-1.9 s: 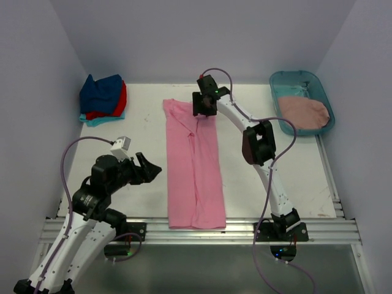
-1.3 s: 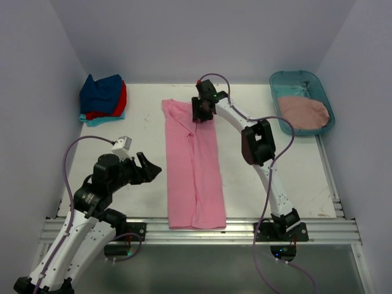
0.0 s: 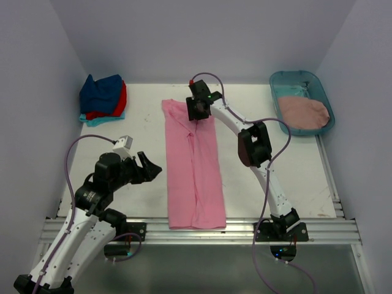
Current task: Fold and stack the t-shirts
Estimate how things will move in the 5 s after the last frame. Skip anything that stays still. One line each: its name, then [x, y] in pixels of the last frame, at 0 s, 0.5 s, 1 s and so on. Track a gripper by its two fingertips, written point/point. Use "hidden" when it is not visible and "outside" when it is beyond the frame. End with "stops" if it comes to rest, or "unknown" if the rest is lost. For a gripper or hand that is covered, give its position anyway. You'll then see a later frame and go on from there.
robot's left gripper: [147, 170]/[161, 168] [147, 170]/[161, 168] [148, 170]/[161, 168] [148, 171]/[161, 169] [148, 170]/[161, 169] [148, 170]/[161, 169] [148, 169]/[161, 167] [166, 126]/[167, 126] [157, 114]/[166, 111] [157, 117]/[166, 114] [167, 107]/[171, 105]
robot's right gripper: [191, 120]/[198, 119] [195, 121]/[195, 121] [192, 121]/[192, 121] [185, 129]/[185, 129] [182, 133]/[182, 133] [174, 136]/[175, 136] [172, 144]/[183, 138] [204, 101]/[211, 100] [212, 110]/[226, 111] [206, 109]/[214, 112] [211, 108]/[211, 109]

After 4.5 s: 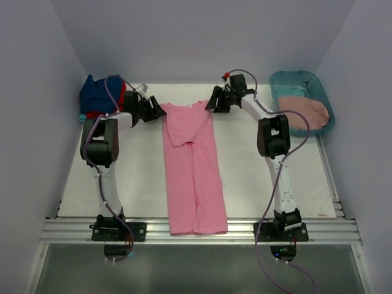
pink t-shirt: [193, 169] [193, 166] [195, 160] [195, 157] [195, 157] [195, 157] [195, 157] [195, 157] [195, 154] [195, 147] [194, 141]
robot's left gripper: [158, 116]/[166, 114] [168, 106]/[171, 104] [174, 97]/[176, 96] [162, 96]/[167, 91] [158, 150]/[169, 149] [160, 196]/[171, 193] [169, 214]/[180, 212] [172, 213]/[178, 212] [174, 212]/[174, 212] [176, 181]/[176, 181] [172, 168]/[172, 168]
robot's right gripper: [206, 109]/[214, 111] [212, 108]/[212, 109] [217, 100]/[218, 100] [217, 102]/[230, 107] [220, 147]/[237, 149] [234, 192]/[247, 196] [228, 208]/[239, 213] [221, 216]/[225, 217] [221, 212]/[221, 212] [214, 188]/[214, 188] [220, 168]/[220, 168]

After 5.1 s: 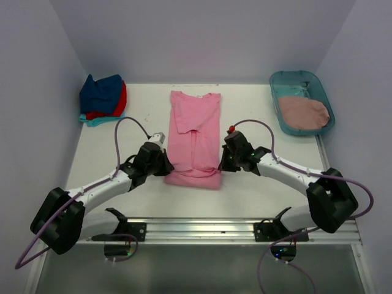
pink t-shirt: [194, 141] [194, 138] [194, 135] [194, 132] [194, 132] [194, 132] [194, 133] [195, 133] [195, 133] [193, 136] [188, 145]
robot's left gripper: [172, 167]/[172, 167] [173, 158]/[173, 158] [170, 148]/[170, 148] [155, 112]/[172, 108] [155, 157]/[171, 154] [160, 167]/[174, 165] [165, 163]/[177, 162] [163, 164]/[172, 163] [166, 166]/[171, 165] [170, 167]/[170, 167] [167, 181]/[167, 181]
robot's right gripper: [219, 168]/[219, 168] [216, 158]/[216, 158] [215, 144]/[215, 144] [210, 119]/[230, 121] [215, 148]/[232, 151] [209, 166]/[220, 169] [212, 168]/[216, 170] [215, 169]/[216, 170] [215, 169]/[216, 170] [215, 169]/[215, 169] [216, 174]/[216, 174]

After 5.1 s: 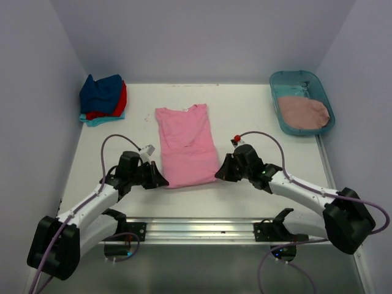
pink t-shirt: [187, 147] [193, 165] [194, 161] [196, 158] [193, 137] [190, 125] [190, 125] [191, 125] [194, 124] [195, 123] [173, 109]
robot's left gripper: [168, 183]/[168, 183] [165, 194]/[165, 194] [164, 178]/[164, 178] [171, 155]/[171, 155] [158, 118]/[173, 113] [153, 115]/[170, 110] [157, 134]/[172, 128] [168, 130]/[182, 124] [183, 126]/[195, 120] [194, 128]/[195, 128] [171, 102]/[172, 102]
robot's right gripper: [216, 176]/[216, 176] [219, 195]/[219, 195] [221, 176]/[221, 176] [224, 153]/[224, 153] [201, 106]/[219, 107] [205, 106]/[224, 106] [200, 116]/[200, 116] [200, 125]/[200, 125] [200, 125]/[200, 125] [200, 125]/[200, 125] [208, 120]/[218, 119]

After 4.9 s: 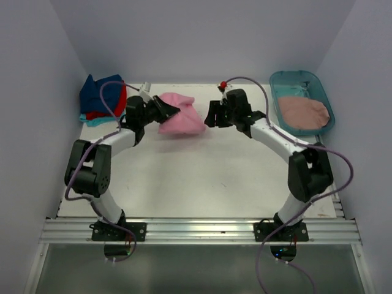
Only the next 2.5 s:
pink t-shirt: [180, 115] [124, 79] [106, 80] [108, 88] [106, 88] [105, 88]
robot's left gripper: [178, 110]/[179, 110] [118, 79]/[119, 78] [96, 48]/[97, 48] [105, 92]/[106, 92] [87, 98]/[90, 80] [128, 84]/[135, 71]
robot's right gripper: [205, 123]/[215, 122] [222, 148]/[232, 147] [226, 161]/[236, 160] [229, 160]/[240, 159] [229, 163]/[241, 161] [235, 155]/[256, 155]

